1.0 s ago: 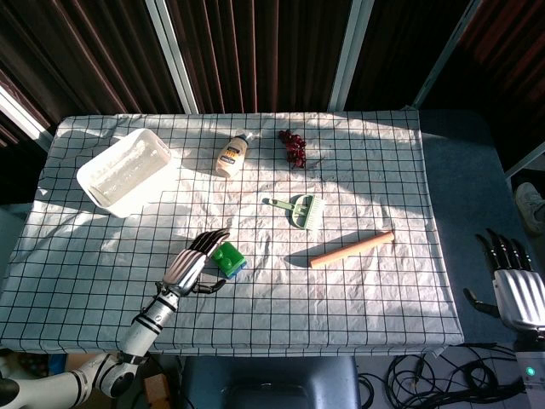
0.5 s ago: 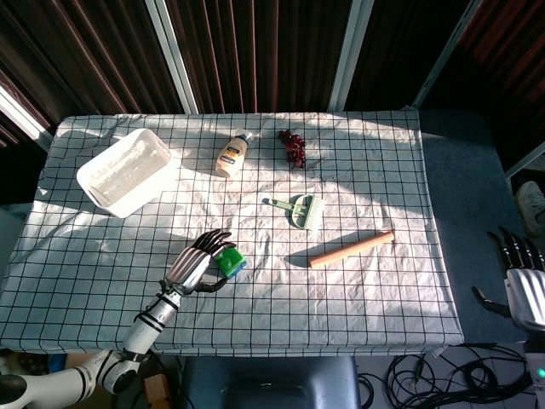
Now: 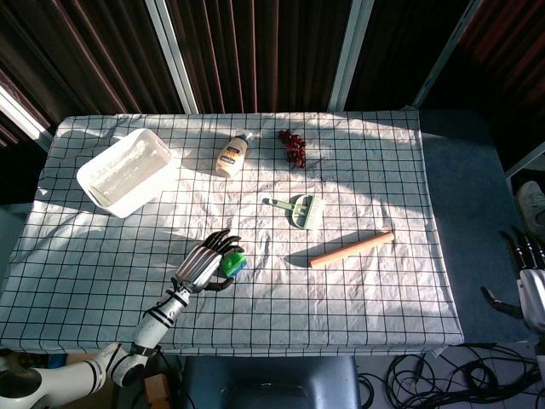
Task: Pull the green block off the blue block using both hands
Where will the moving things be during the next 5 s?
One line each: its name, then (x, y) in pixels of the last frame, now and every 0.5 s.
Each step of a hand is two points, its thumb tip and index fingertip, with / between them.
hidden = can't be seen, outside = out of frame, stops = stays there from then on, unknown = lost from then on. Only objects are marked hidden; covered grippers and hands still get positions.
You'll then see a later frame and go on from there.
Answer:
green toy block: (229, 260) (222, 262) (204, 257) (209, 261) (222, 262) (232, 264) (233, 264) (232, 263) (226, 260) (206, 252) (183, 248)
blue toy block: (232, 265) (226, 266) (211, 262) (222, 266) (238, 267) (248, 269) (248, 269) (247, 269) (251, 263) (278, 248) (320, 230)
left robot hand: (232, 279)/(244, 251) (227, 274)/(236, 256) (209, 269)/(216, 249) (216, 274)/(223, 251) (230, 276)/(237, 252) (239, 277)/(250, 256) (240, 278)/(251, 256) (239, 277)/(250, 255) (234, 273)/(243, 251) (214, 263)/(220, 242) (192, 258)/(196, 238)
right robot hand: (482, 287)/(500, 232) (479, 290)/(495, 233) (476, 288)/(492, 233) (409, 273)/(412, 215) (323, 265)/(309, 208) (277, 276)/(258, 223) (256, 281)/(237, 231) (252, 283)/(241, 240) (258, 277)/(247, 238) (287, 262)/(276, 226) (328, 245)/(321, 211)

